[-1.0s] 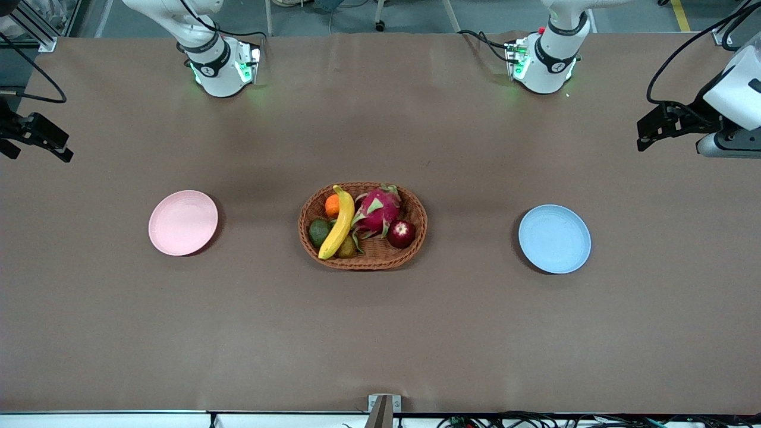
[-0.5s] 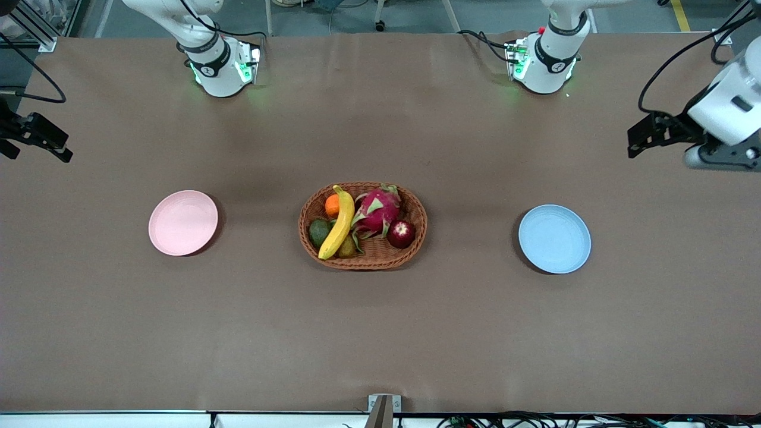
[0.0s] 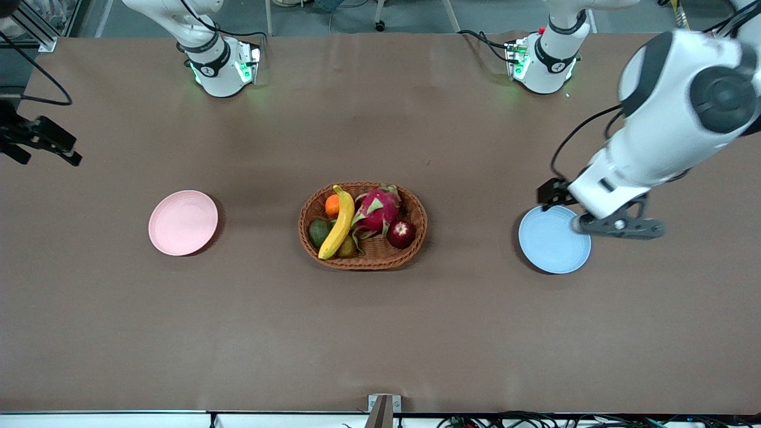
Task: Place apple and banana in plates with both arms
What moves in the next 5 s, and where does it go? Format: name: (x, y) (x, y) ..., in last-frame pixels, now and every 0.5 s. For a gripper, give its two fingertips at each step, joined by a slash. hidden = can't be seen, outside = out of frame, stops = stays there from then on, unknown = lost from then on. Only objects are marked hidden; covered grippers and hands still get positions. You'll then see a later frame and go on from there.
red apple: (402, 234) (402, 234) (402, 234) (402, 234) (402, 234) (400, 236) (423, 242) (478, 248) (524, 251) (541, 247) (554, 245)
robot's left gripper: (543, 209)/(588, 213) (447, 236)/(484, 227) (397, 236)/(425, 218) (390, 242)/(413, 221) (391, 242)/(409, 224) (391, 244)/(406, 229) (402, 246)/(417, 229) (477, 259)/(492, 241) (541, 257)/(559, 243) (550, 250)/(568, 239) (549, 252)/(576, 236)
robot's right gripper: (33, 162)/(80, 163) (100, 192)/(140, 189) (176, 205)/(209, 201) (255, 220)/(285, 213) (304, 217)/(331, 215) (322, 210)/(344, 208) (333, 202)/(353, 201) (334, 202)/(353, 201) (336, 202)/(353, 202) stops

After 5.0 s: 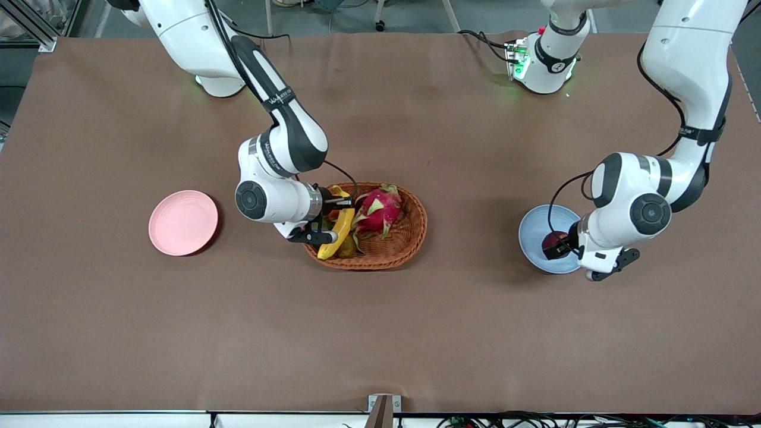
yellow banana: (340, 222) (324, 232) (207, 244) (161, 230) (166, 224) (178, 217) (175, 216) stops
robot's left gripper: (550, 252)/(576, 236) (583, 237)/(620, 223) (638, 201)/(688, 195) (665, 147)/(723, 145) (651, 131)/(704, 130) (641, 131)/(694, 131) (641, 132)/(693, 132) (639, 136)/(690, 135) stops
robot's right gripper: (340, 203)/(352, 203) (330, 211)/(341, 211) (207, 221)/(220, 220) (154, 206)/(167, 204) (163, 201)/(175, 199) (158, 202)/(178, 198) (89, 213)/(129, 211) (17, 214)/(68, 214) outside/(49, 215) outside/(42, 199) outside/(46, 183)

